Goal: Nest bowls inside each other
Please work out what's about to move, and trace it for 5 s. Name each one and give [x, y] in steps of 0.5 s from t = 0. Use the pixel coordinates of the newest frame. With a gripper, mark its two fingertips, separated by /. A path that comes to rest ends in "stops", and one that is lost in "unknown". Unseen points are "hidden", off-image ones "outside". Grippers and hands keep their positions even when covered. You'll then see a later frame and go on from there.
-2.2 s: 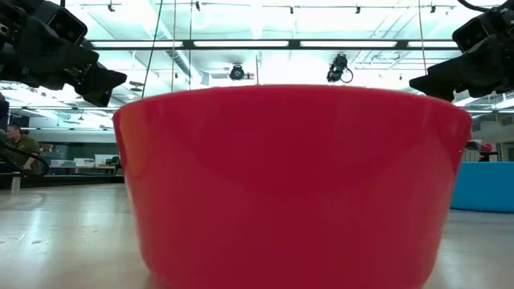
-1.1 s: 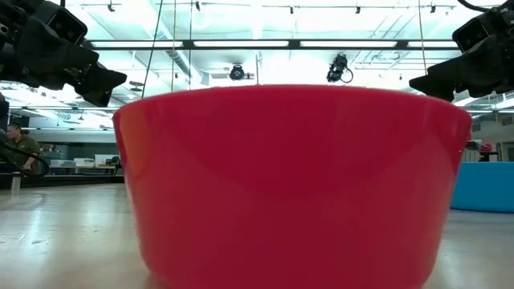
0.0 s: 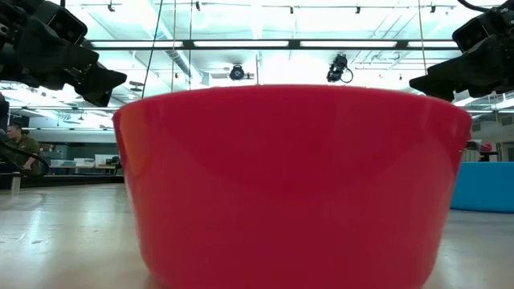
robot's left gripper: [126, 78]/[99, 59] [132, 78]/[111, 59] [137, 75]/[120, 58] [140, 85]/[127, 70] [139, 90]/[126, 78] stops
robot's right gripper: [429, 77]/[412, 86] [428, 77]/[412, 86] [417, 49]/[404, 61] [400, 63]/[396, 75] [436, 137]/[430, 151] [457, 168]/[450, 177] [463, 191]/[462, 191] [374, 140]/[374, 140] [353, 129]/[353, 129] [358, 154]/[358, 154] [365, 159]/[366, 159]

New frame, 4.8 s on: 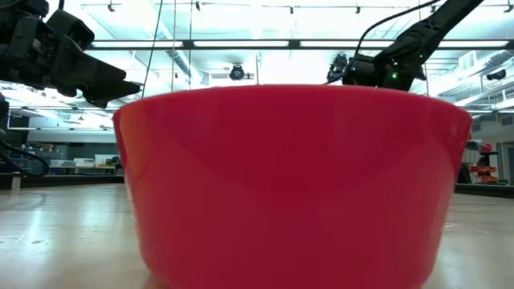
robot's left gripper: [139, 92]/[126, 80] [138, 92]/[125, 80] [141, 93]/[131, 82] [160, 123]/[161, 121] [182, 164]/[186, 166] [181, 173]/[183, 174] [184, 172]/[184, 172] [187, 171]/[187, 171] [187, 171]/[187, 171] [209, 153]/[209, 153] [298, 129]/[298, 129]
robot's right gripper: [366, 160]/[366, 160] [360, 158]/[365, 158] [305, 115]/[311, 119] [294, 89]/[296, 98] [309, 88]/[308, 98] [313, 81]/[311, 91] outside [307, 6]/[307, 10] outside [414, 78]/[407, 82] [409, 96]/[404, 99]

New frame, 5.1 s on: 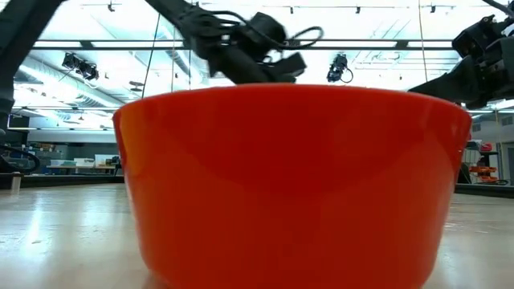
red bowl: [292, 190] [292, 190] [292, 190] [292, 190] [292, 190] [292, 190] [292, 190] [292, 190] [292, 190] [287, 174] [340, 136]
robot's left gripper: [316, 132]/[316, 132] [360, 146]/[360, 146] [356, 157]/[357, 157] [357, 143]/[364, 142] [290, 118]/[285, 113] [311, 88]/[311, 73] [260, 38]/outside [276, 132]/[279, 101] [272, 185]/[278, 171] [291, 175]/[292, 175] [330, 118]/[330, 118]
robot's right gripper: [409, 97]/[404, 100] [409, 102]/[404, 104] [409, 106]/[404, 109] [409, 106]/[404, 109] [412, 105]/[406, 109] [418, 104]/[410, 108] [424, 103]/[414, 108] stops

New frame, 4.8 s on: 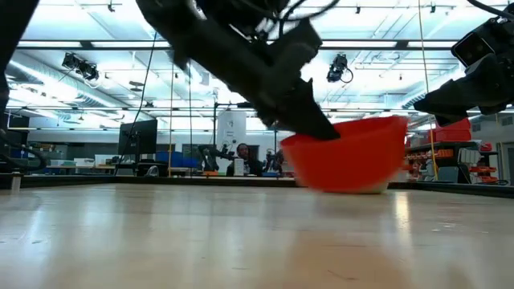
red bowl: [345, 155] [331, 109] [344, 123] [343, 153] [340, 167] [341, 170] stops
robot's left gripper: [337, 139]/[338, 139] [323, 97]/[323, 97] [339, 121]/[339, 121] [335, 149]/[335, 149] [334, 163]/[334, 163] [337, 159]/[346, 155] [330, 132]/[339, 127] [250, 126]/[250, 118] [91, 104]/[67, 69] outside outside
robot's right gripper: [428, 103]/[417, 108] [428, 104]/[417, 110] [429, 106]/[418, 112] [430, 107]/[418, 113] [429, 107]/[418, 113] [430, 106]/[419, 113] [436, 106]/[424, 113] [444, 106]/[430, 114] stops

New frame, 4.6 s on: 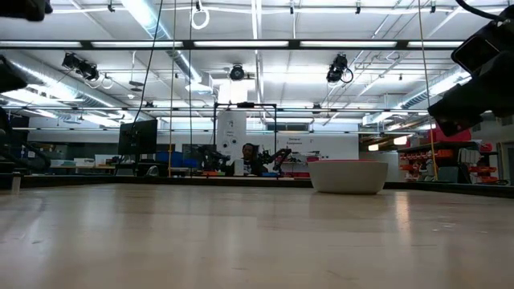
yellow bowl: hidden hidden [52, 163] [136, 158] [242, 152] [347, 145] [337, 165] stops
robot's left gripper: outside outside [17, 151]/[16, 151] [278, 91]/[278, 91] [309, 108]/[309, 108] [337, 139]/[337, 139] [326, 158]/[326, 158] [329, 156]/[337, 152] [342, 115]/[347, 101] [331, 26]/outside outside
robot's right gripper: [445, 105]/[431, 114] [446, 107]/[431, 115] [446, 107]/[431, 115] [446, 107]/[431, 115] [446, 109]/[432, 116] [455, 108]/[438, 117] stops

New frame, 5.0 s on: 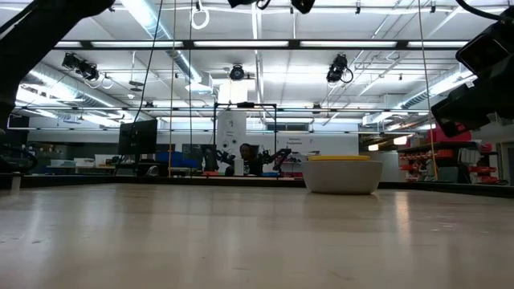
robot's left gripper: outside outside outside [216, 26]/[198, 14] [155, 64]/[118, 48] [120, 20]/outside [97, 7]/outside [96, 13]/outside [96, 15]/outside [103, 29]/[56, 3] [110, 36]/[69, 10]
robot's right gripper: [459, 108]/[442, 117] [459, 108]/[442, 117] [460, 108]/[442, 117] [460, 108]/[443, 117] [457, 108]/[440, 117] [459, 108]/[442, 117] [458, 108]/[441, 117] [467, 57]/[444, 67] [470, 51]/[448, 60] outside/[505, 23] [469, 45]/[447, 52]

